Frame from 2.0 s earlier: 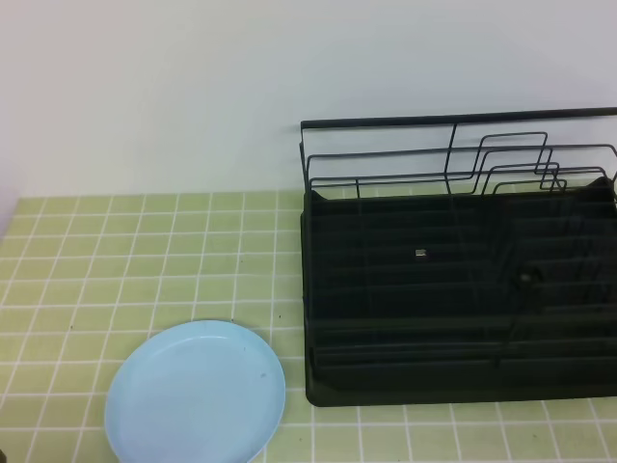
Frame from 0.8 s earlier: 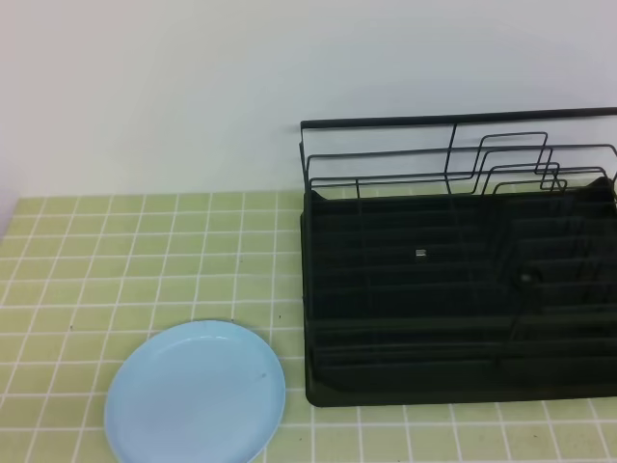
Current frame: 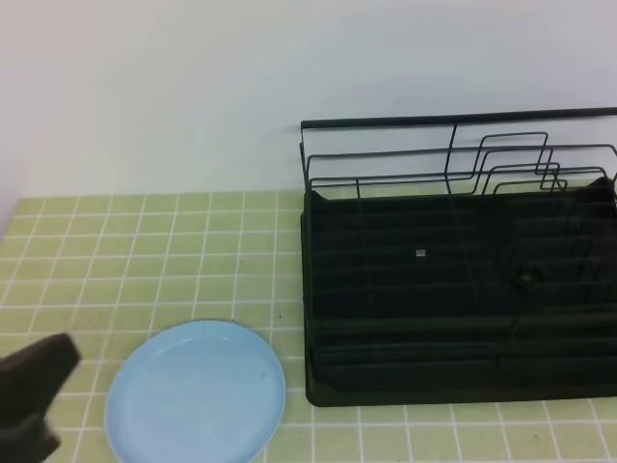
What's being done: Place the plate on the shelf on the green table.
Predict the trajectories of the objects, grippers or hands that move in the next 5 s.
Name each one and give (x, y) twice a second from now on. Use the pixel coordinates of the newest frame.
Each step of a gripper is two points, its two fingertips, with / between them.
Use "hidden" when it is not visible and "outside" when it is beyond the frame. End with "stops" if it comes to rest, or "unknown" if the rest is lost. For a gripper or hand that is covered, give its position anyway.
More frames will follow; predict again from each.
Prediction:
light blue plate: (195, 396) (195, 396) (195, 396) (195, 396) (197, 373) (195, 310) (231, 202) (311, 214) (378, 230) (392, 231) (431, 230)
left gripper: (78, 356)/(67, 337) (98, 365)/(88, 350) (119, 373)/(110, 363) (139, 382)/(131, 376) (130, 363)/(124, 356) (118, 300)/(112, 293) (127, 199)/(122, 205) (195, 201)/(190, 209) (254, 209)/(248, 216) (266, 212)/(259, 219) (307, 223)/(299, 231)
right gripper: outside outside outside outside outside outside outside outside (495, 237)/(500, 247) (497, 230)/(502, 239) (527, 200)/(532, 209)

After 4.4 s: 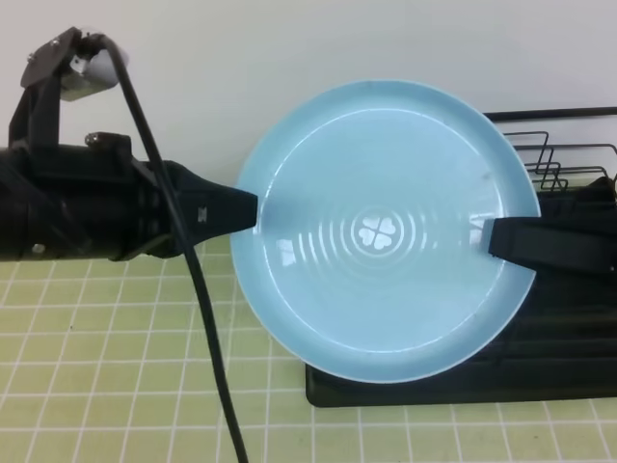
light blue plate: (385, 231) (423, 230) (478, 182) (537, 124) (550, 121) (548, 137) (551, 137) (553, 130) (556, 123) (555, 119) (550, 123)
left gripper: (257, 209)/(251, 216) (298, 221)/(291, 229) (279, 214)/(273, 224) (245, 203)/(241, 214) (236, 199)/(233, 211) (236, 199)/(233, 211) (236, 200)/(233, 212) (236, 202)/(232, 215) stops
right gripper: (491, 236)/(496, 245) (521, 206)/(526, 215) outside outside outside (608, 109)/(611, 117) (606, 110)/(610, 118) outside outside outside outside

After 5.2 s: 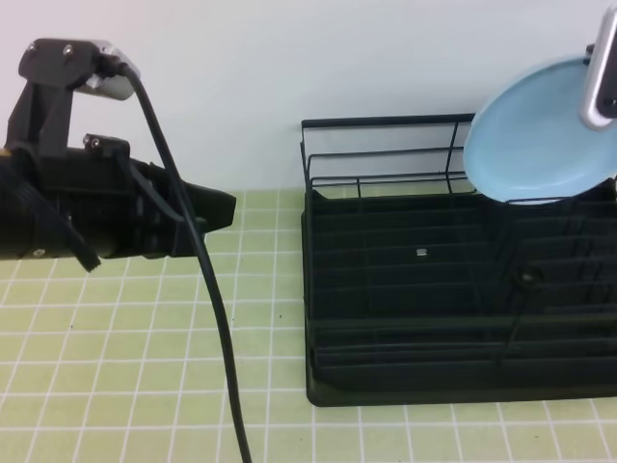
light blue plate: (549, 130) (538, 157) (536, 166) (535, 174) (535, 181) (536, 187) (537, 192) stops
left gripper: (235, 205)/(231, 218) (233, 201)/(229, 213) (233, 199)/(229, 212) (233, 198)/(229, 211) (232, 197)/(228, 211) (232, 199)/(228, 212) (232, 200)/(228, 213) (195, 249)/(190, 252) (148, 310)/(142, 301) (104, 359)/(96, 341) (67, 358)/(60, 342)
right gripper: (607, 108)/(611, 116) (591, 130)/(596, 139) (587, 135)/(592, 144) (584, 141)/(589, 150) (580, 143)/(590, 159) (576, 141)/(596, 174) (572, 139)/(603, 188) outside outside outside outside

